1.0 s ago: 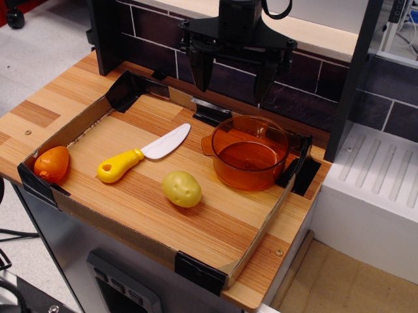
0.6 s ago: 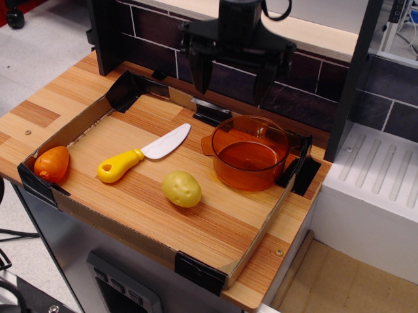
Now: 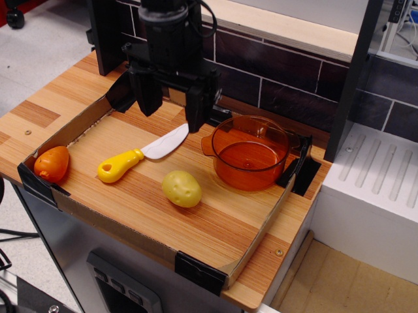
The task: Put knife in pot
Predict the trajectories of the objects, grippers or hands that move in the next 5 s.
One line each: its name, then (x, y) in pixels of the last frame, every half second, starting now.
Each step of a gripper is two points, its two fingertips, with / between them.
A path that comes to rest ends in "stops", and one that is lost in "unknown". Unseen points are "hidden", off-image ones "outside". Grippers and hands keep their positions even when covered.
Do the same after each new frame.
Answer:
toy knife with yellow handle and white blade: (144, 153) (144, 153) (144, 153) (144, 153) (139, 154) (145, 114) (202, 86) (240, 93) (240, 105) (248, 128) (251, 138)
black robot gripper: (148, 115)/(193, 132) (110, 127)/(147, 151) (107, 145)/(138, 171) (115, 155)/(140, 177) (118, 160)/(133, 173) (126, 128)/(145, 137) (187, 104)/(216, 100) (235, 112)/(259, 104) (236, 126)/(259, 117) (228, 131)/(264, 126) (218, 119)/(276, 113)

